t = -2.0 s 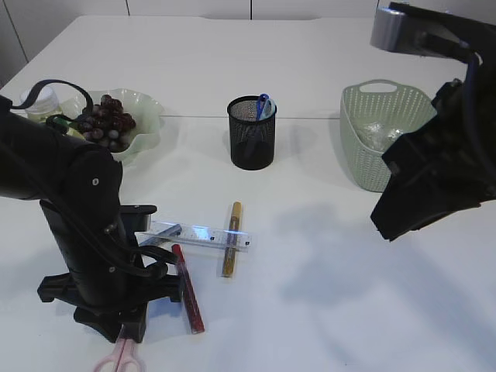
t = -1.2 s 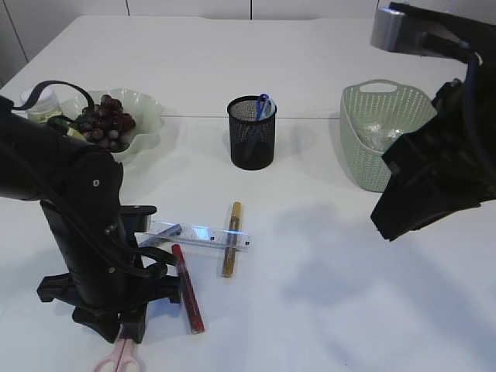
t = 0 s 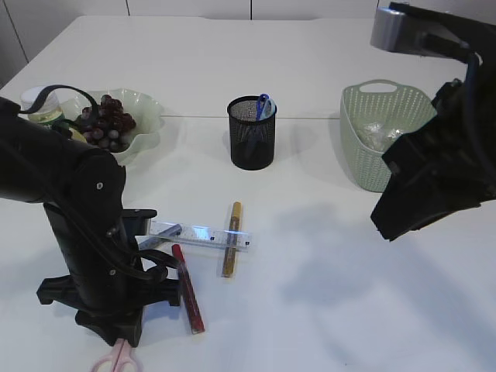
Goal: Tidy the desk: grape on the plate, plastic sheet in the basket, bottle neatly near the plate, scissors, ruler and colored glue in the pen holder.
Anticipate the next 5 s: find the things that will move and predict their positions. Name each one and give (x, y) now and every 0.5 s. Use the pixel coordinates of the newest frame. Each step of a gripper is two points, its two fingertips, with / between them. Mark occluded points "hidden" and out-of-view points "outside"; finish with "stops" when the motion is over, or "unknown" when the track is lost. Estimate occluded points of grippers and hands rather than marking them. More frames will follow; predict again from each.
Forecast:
pink scissors: (125, 336) (124, 338) (122, 336) (119, 331) (117, 327) (117, 320) (115, 305) (112, 284) (110, 262) (105, 245) (109, 236)
robot's left gripper: (119, 340)/(132, 340) (117, 342)/(130, 342) (115, 343)/(127, 343) (114, 336)/(127, 336) (112, 329)/(124, 329) (112, 325)/(125, 325) (111, 304)/(124, 303) (107, 286)/(120, 285) (103, 257)/(116, 257) (97, 238)/(111, 237) (101, 227)/(115, 225)
robot's right gripper: (383, 226)/(406, 219) (383, 226)/(406, 219) (383, 226)/(406, 219) (383, 226)/(406, 219) (378, 232)/(400, 226) (359, 235)/(382, 231) (322, 205)/(345, 205) (291, 173)/(314, 177) (260, 144)/(282, 153) (235, 117)/(257, 129) (202, 104)/(223, 119)

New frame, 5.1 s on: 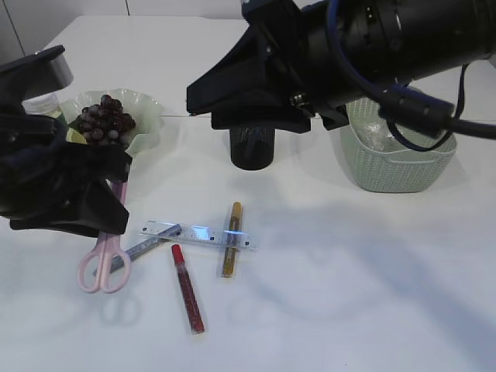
pink scissors: (111, 234) (125, 209) (134, 195) (135, 195) (144, 177) (152, 163) (157, 164) (164, 161) (169, 155) (180, 149) (189, 151)
robot's left gripper: (104, 226)/(117, 223) (121, 194)/(135, 192) (127, 190)/(140, 187) (128, 190)/(141, 187) (139, 183)/(151, 180) (145, 160)/(158, 156) (151, 161)/(164, 157) (157, 158)/(170, 153) (163, 154)/(175, 149) (174, 149)/(186, 144) (181, 148)/(193, 143)
robot's right gripper: (194, 99)/(215, 116) (176, 86)/(196, 105) (168, 93)/(187, 113) (173, 90)/(192, 103) (173, 95)/(192, 108) (171, 88)/(190, 104) (166, 79)/(195, 104) (160, 89)/(189, 116) (157, 83)/(185, 111) (156, 84)/(185, 111) (146, 95)/(175, 121)

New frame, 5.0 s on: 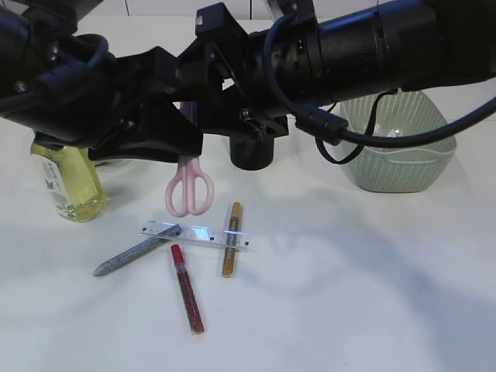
pink scissors: (189, 151) (191, 150) (192, 144) (193, 140) (192, 138) (176, 133) (173, 130) (177, 132) stops
robot's left gripper: (181, 147)/(193, 143) (183, 149)/(195, 145) (185, 145)/(196, 140) (186, 140)/(197, 136) (186, 140)/(197, 135) (182, 149)/(202, 141) (181, 152)/(205, 142) (178, 155)/(208, 144) (173, 157)/(205, 147) (167, 160)/(208, 147) (166, 149)/(207, 136)
robot's right gripper: (146, 95)/(175, 122) (147, 95)/(176, 120) (156, 99)/(174, 114) (163, 99)/(171, 104) (164, 97)/(171, 102) (153, 88)/(159, 93) (154, 88)/(160, 93) (156, 93)/(162, 98) stops

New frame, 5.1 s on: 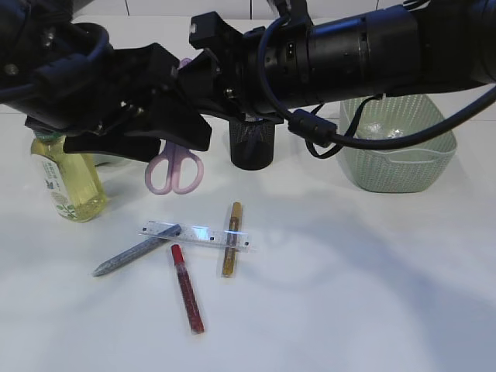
pink scissors: (178, 133) (198, 122) (211, 106) (208, 74) (204, 41) (200, 13) (193, 7) (191, 29) (187, 30) (188, 31) (192, 34)
robot's left gripper: (161, 151)/(203, 140) (146, 147)/(189, 140) (101, 159)/(144, 165) (93, 101)/(133, 116) (98, 103)/(136, 122) (99, 76)/(139, 97) (93, 32)/(138, 55) (160, 57)/(199, 92) (164, 75)/(201, 110) (146, 50)/(187, 85) (135, 21)/(179, 59)
robot's right gripper: (161, 93)/(167, 97) (185, 83)/(190, 88) (205, 75)/(209, 81) (209, 39)/(212, 47) (208, 20)/(209, 30) outside/(208, 9) outside/(208, 9) (204, 26)/(204, 37) (198, 24)/(199, 36) (199, 24)/(199, 37) (204, 25)/(205, 38)

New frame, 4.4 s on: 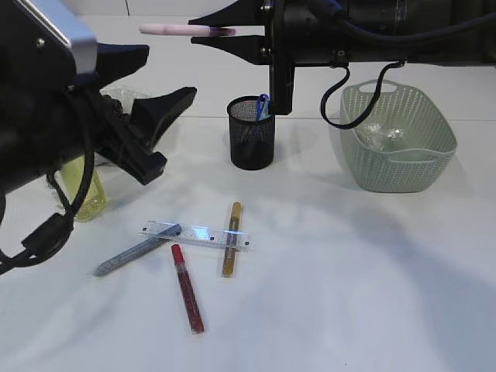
pink scissors: (187, 30) (191, 33) (194, 35) (194, 37) (195, 39) (195, 42) (194, 45) (193, 47) (194, 46) stops
robot's left gripper: (153, 61)/(192, 96) (134, 24)/(178, 61) (145, 21)/(187, 64) (152, 22)/(193, 68) (154, 23)/(194, 69) (160, 28)/(195, 72) (174, 19)/(207, 64) (181, 26)/(210, 69) (188, 17)/(211, 52) (198, 35)/(211, 56) (200, 40)/(207, 50)
robot's right gripper: (198, 24)/(198, 37) (203, 25)/(204, 38) (207, 27)/(208, 40) (207, 30)/(208, 42) (207, 32)/(208, 41) (207, 33)/(208, 41) (206, 36)/(207, 45) stops

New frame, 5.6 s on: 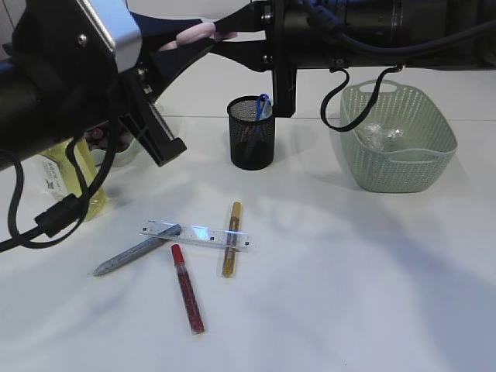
pink scissors: (195, 38) (195, 35) (195, 33) (195, 31) (196, 34) (191, 35) (172, 31) (152, 39) (157, 60) (163, 69) (176, 54)
robot's left gripper: (198, 35)/(204, 44) (198, 35)/(201, 40) (197, 32)/(201, 37) (197, 29)/(200, 34) (199, 39)/(202, 44) (193, 36)/(197, 40) (174, 30)/(178, 34) (152, 34)/(156, 37) (164, 62)/(168, 64) (162, 66)/(166, 67) (171, 55)/(175, 55)
robot's right gripper: (202, 33)/(203, 43) (202, 29)/(204, 45) (202, 24)/(205, 51) (200, 19)/(206, 61) (198, 1)/(205, 48) (196, 2)/(206, 48) outside/(205, 44) outside/(227, 34) (221, 60)/(238, 84) (255, 94)/(277, 100) (336, 113)/(365, 112)

